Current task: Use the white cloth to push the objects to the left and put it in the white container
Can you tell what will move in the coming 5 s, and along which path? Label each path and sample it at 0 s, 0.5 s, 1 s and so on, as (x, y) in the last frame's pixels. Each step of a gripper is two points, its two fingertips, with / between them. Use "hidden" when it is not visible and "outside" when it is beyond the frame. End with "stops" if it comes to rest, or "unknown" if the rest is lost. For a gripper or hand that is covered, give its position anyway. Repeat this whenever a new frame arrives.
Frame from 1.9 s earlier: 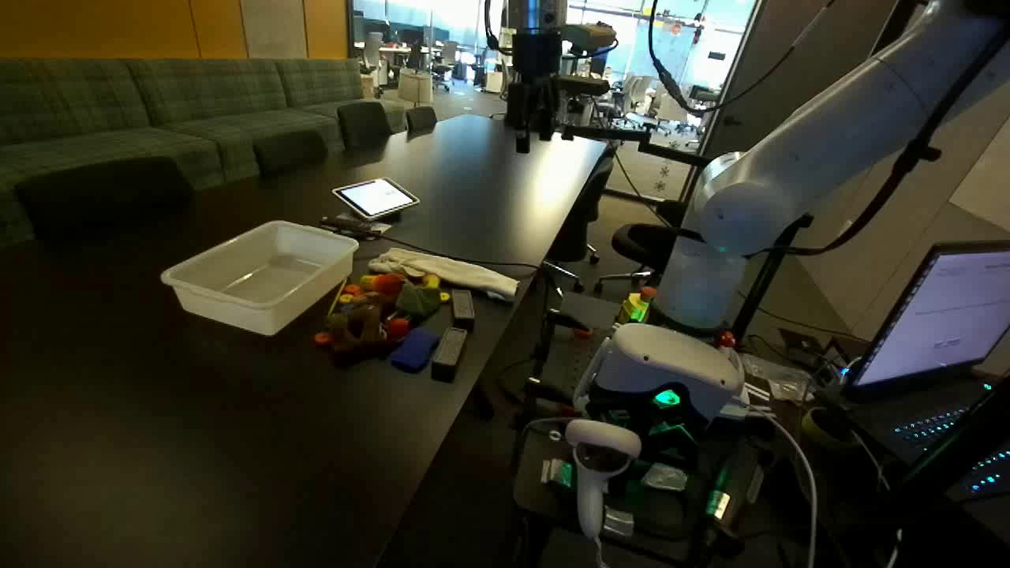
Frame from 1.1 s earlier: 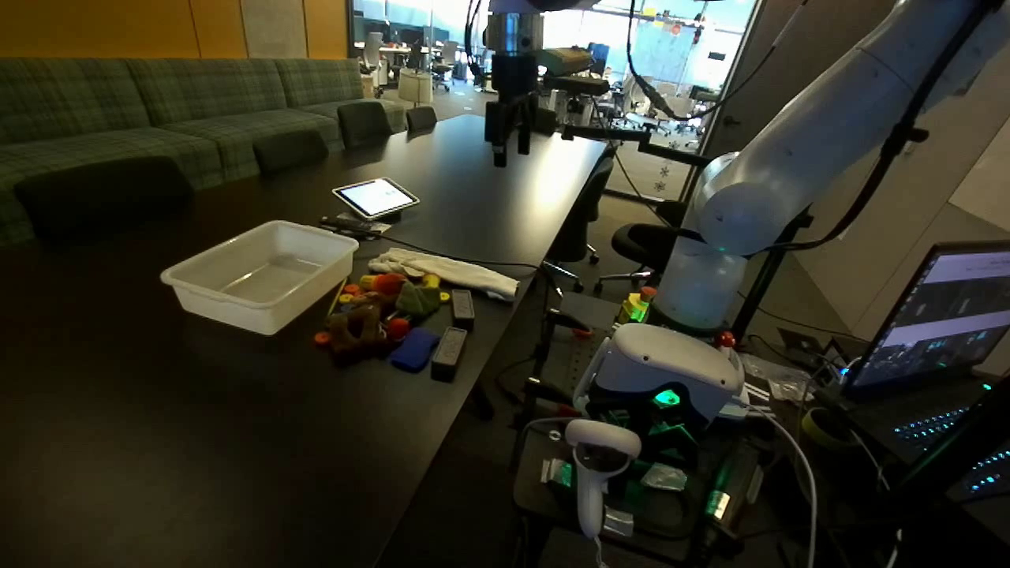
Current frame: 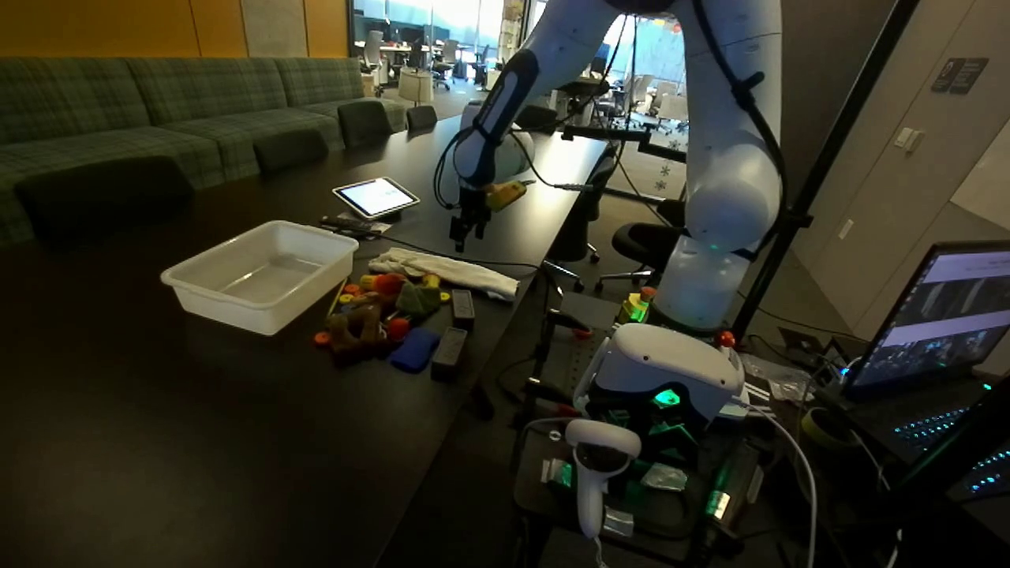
white cloth: (443, 271) (443, 271) (442, 270) (443, 266) (459, 258) (489, 245) (505, 246) (502, 268) (499, 290) (492, 310) (466, 337)
gray eraser block: (448, 353) (448, 353) (448, 353) (448, 353) (448, 353) (448, 353) (448, 353) (448, 353) (448, 353) (445, 358) (431, 380)
gray eraser block: (462, 308) (462, 308) (462, 308) (462, 308) (462, 308) (462, 309) (462, 309) (462, 309) (462, 309) (454, 313) (430, 326)
blue sponge: (413, 350) (413, 350) (413, 350) (413, 350) (413, 350) (413, 350) (413, 350) (413, 350) (413, 350) (408, 352) (381, 361)
gripper: (478, 238)/(460, 251) (464, 263)/(447, 276) (454, 262)/(436, 275) (455, 261)/(446, 267) (467, 244)/(463, 247) (498, 219)/(494, 222) (523, 206)/(521, 210) (512, 232)/(510, 237) (497, 272)/(497, 278) (489, 306)/(490, 312) (450, 338)/(449, 346)

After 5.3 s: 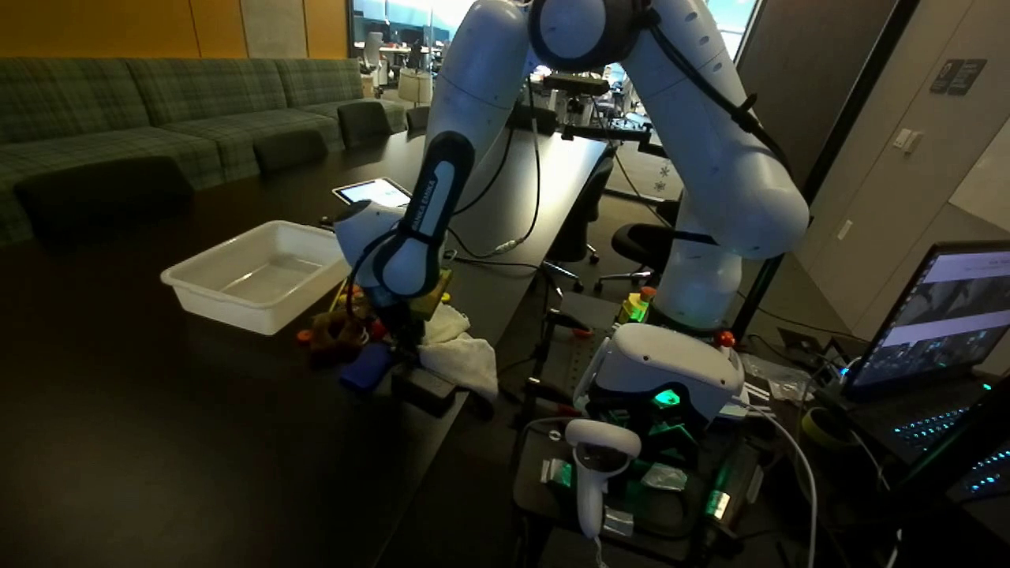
white cloth: (453, 352) (420, 404) (380, 454) (389, 358) (410, 273) (434, 242) (441, 258) (448, 273) (459, 279) (469, 286) (470, 298)
gray eraser block: (423, 391) (377, 446) (346, 478) stops
blue sponge: (366, 366) (338, 374) hidden hidden (331, 377) stops
yellow tub with pink lid: hidden (431, 282) (431, 282) (431, 282) (431, 283) (431, 286) (432, 289) (435, 288) (441, 287) (445, 292) (444, 307)
yellow round bead: (443, 297) (443, 297) (443, 297) (443, 297) (443, 297) (443, 297) (444, 297) (446, 298) (448, 299) (449, 305) (449, 321)
gripper: (422, 356)/(418, 364) (387, 407)/(379, 417) (354, 426)/(343, 437) (365, 320)/(355, 325) (414, 234)/(406, 236) (439, 201)/(431, 203) (438, 233)/(430, 237) (441, 265)/(435, 270) (449, 265)/(444, 271) (460, 272)/(456, 279) (453, 287)/(449, 295)

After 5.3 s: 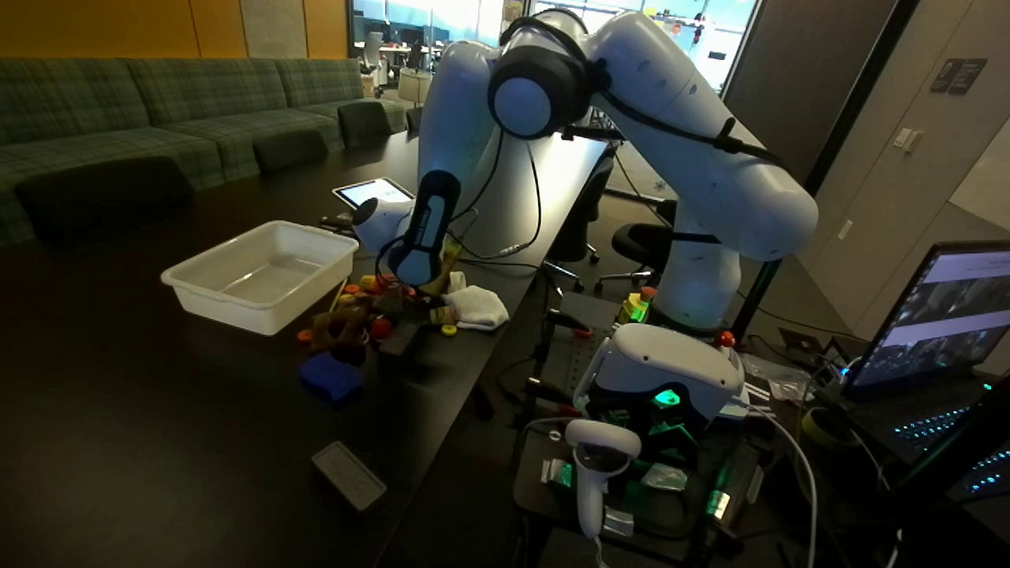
white cloth: (470, 305) (454, 338) (436, 379) (411, 417) (390, 403) (395, 328) (428, 265) (432, 260) (434, 277) (434, 282) (424, 293)
gray eraser block: (401, 341) (385, 354) (359, 376) (323, 410) (307, 427) stops
blue sponge: (331, 377) (331, 377) (319, 382) (301, 390) stops
yellow tub with pink lid: (443, 316) (420, 350) (391, 392) (358, 427) (344, 436) stops
yellow round bead: (448, 330) (422, 367) (385, 411) (341, 448) (319, 458) stops
gripper: (449, 299)/(445, 307) (439, 327)/(433, 335) (415, 368)/(407, 377) (386, 412)/(376, 424) (369, 376)/(358, 385) (394, 286)/(383, 291) (437, 225)/(427, 228) (432, 229)/(425, 234) (423, 259)/(416, 264) (421, 271)/(414, 276) (407, 283)/(400, 289)

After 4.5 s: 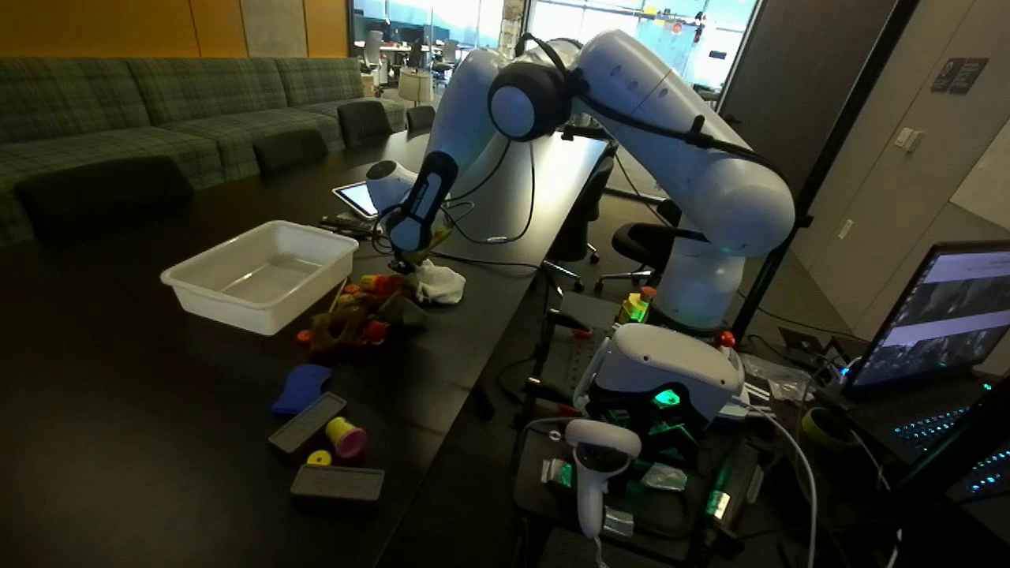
white cloth: (434, 282) (424, 294) (408, 331) (391, 369) (384, 389) (403, 356) (424, 320) (428, 288) (405, 283) (387, 286) (369, 293)
gray eraser block: (338, 488) (338, 488) (336, 497) (334, 507) (333, 515) stops
gray eraser block: (308, 426) (308, 426) (280, 462) (249, 500) (227, 529) stops
blue sponge: (301, 390) (297, 394) (262, 416) (225, 439) (197, 456) stops
brown plush animal: (339, 333) (326, 340) (298, 362) (268, 385) (246, 403) stops
red plush radish with green leaves: (396, 301) (389, 312) (370, 355) (350, 400) (340, 430) (355, 413) (370, 402) (379, 398) stops
red toy strawberry: (376, 333) (370, 343) (328, 386) (283, 432) (251, 466) stops
yellow tub with pink lid: (346, 437) (346, 437) (344, 451) (342, 467) stops
yellow round bead: (319, 459) (319, 459) (313, 471) (307, 483) (303, 492) stops
yellow tub with orange lid: (369, 284) (356, 291) hidden hidden hidden (311, 349) stops
orange round bead: (305, 336) (300, 336) hidden hidden hidden (282, 342) stops
orange round bead: (352, 290) (352, 290) hidden hidden hidden (352, 290) (352, 290) (352, 290) (352, 290) (349, 291) (336, 304)
gripper: (420, 271)/(414, 277) (405, 284)/(399, 290) (384, 314)/(377, 322) (360, 363)/(352, 373) (350, 381)/(341, 392) (389, 331)/(381, 340) (436, 287)/(429, 293) (426, 262)/(419, 267) (398, 262)/(390, 266) (377, 270)/(368, 272) (364, 274)/(355, 275)

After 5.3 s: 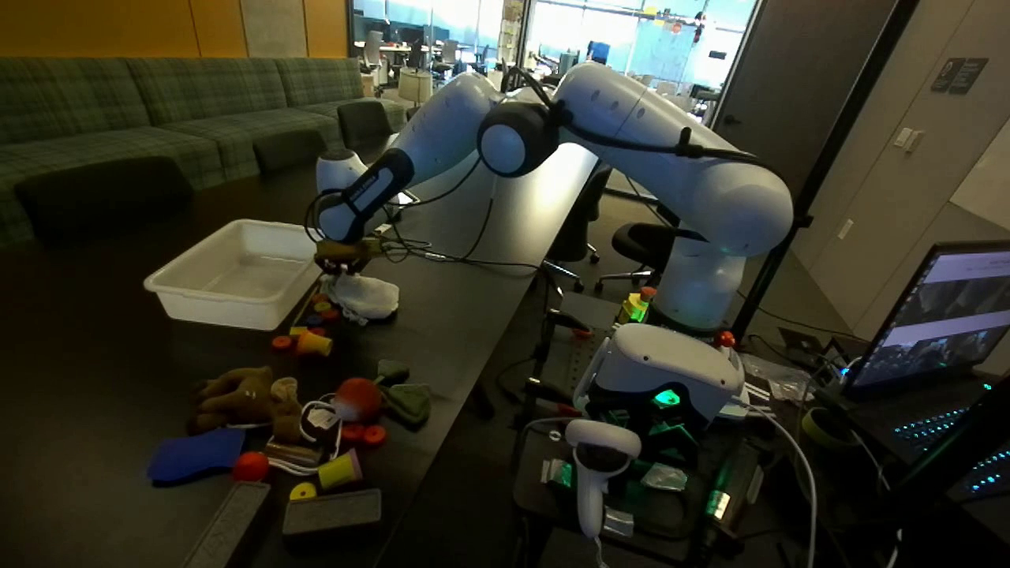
white cloth: (360, 297) (331, 323) (306, 365) (306, 372) (322, 350) (360, 307) (363, 298) (346, 297) (325, 300) (298, 318) (262, 341)
white plastic container: (238, 273) (230, 273) (229, 273) (229, 273) (229, 273) (229, 273) (229, 273) (227, 273) (218, 273) (203, 274) (191, 275)
gray eraser block: (227, 530) (227, 530) (221, 540) (215, 551) (210, 559) stops
blue sponge: (197, 456) (197, 456) (175, 482) (155, 503) (145, 513) stops
brown plush animal: (248, 404) (248, 404) (230, 422) (216, 438) (210, 447) stops
red toy strawberry: (251, 467) (251, 467) (235, 484) (220, 504) (211, 522) stops
yellow round bead: (303, 492) (303, 492) (302, 495) (298, 506) (294, 521) stops
yellow tub with orange lid: (314, 344) (309, 355) (278, 391) (258, 415) (254, 423) stops
orange round bead: (282, 342) (263, 355) (234, 373) (223, 380) stops
blue round bead: (314, 320) (283, 340) (244, 359) (229, 364) (229, 364) (229, 364) (229, 364) (229, 364) (229, 364) (227, 365) (219, 368)
orange round bead: (328, 311) (295, 333) (255, 346) (240, 349) (240, 349) (240, 349) (240, 349) (240, 349) (240, 349) (233, 350) (216, 354)
gripper: (351, 282)/(340, 283) (319, 308)/(307, 309) (285, 355)/(271, 356) (283, 381)/(268, 383) (328, 325)/(316, 325) (375, 285)/(365, 285) (366, 280)/(357, 280) (347, 279)/(337, 278) (327, 280)/(316, 279) (300, 293)/(289, 291) (255, 333)/(241, 332)

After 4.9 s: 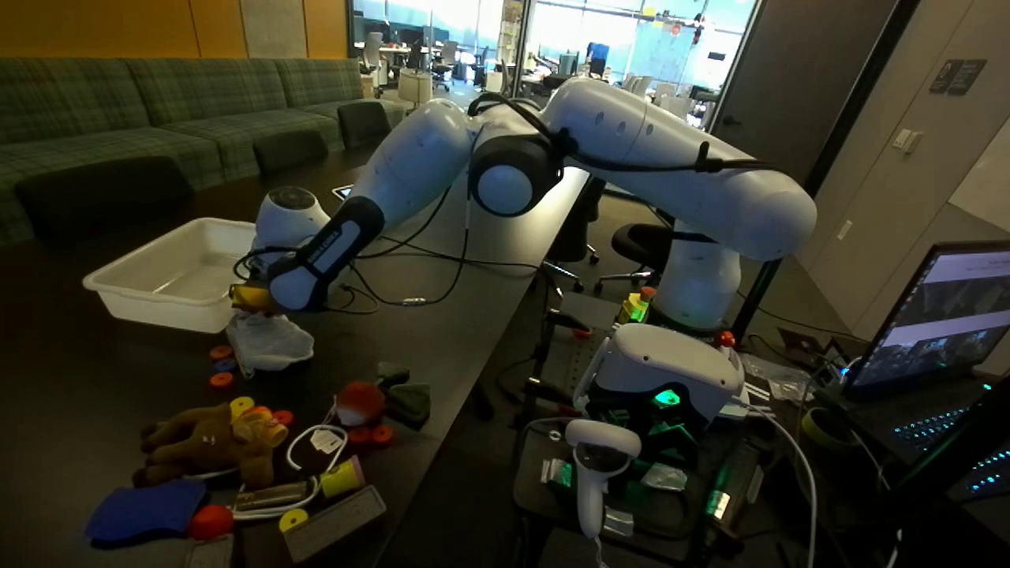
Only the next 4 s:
white cloth: (270, 342) (242, 335) (214, 328) (189, 319) (204, 282) (218, 245) (217, 255) (214, 268) (211, 281)
red toy strawberry: (211, 522) (210, 532) (208, 542) (207, 551) stops
orange round bead: (223, 380) (206, 389) (189, 397) (174, 405) stops
blue round bead: (224, 366) (205, 374) (185, 381) (167, 388) stops
orange round bead: (221, 352) (202, 359) (183, 366) (166, 372) stops
gripper: (267, 319)/(254, 318) (231, 372)/(215, 372) (219, 361)/(201, 361) (192, 269)/(173, 265) (181, 195)/(163, 189) (219, 197)/(199, 192) (265, 206)/(224, 199) (282, 191)/(236, 190) (310, 194)/(268, 203)

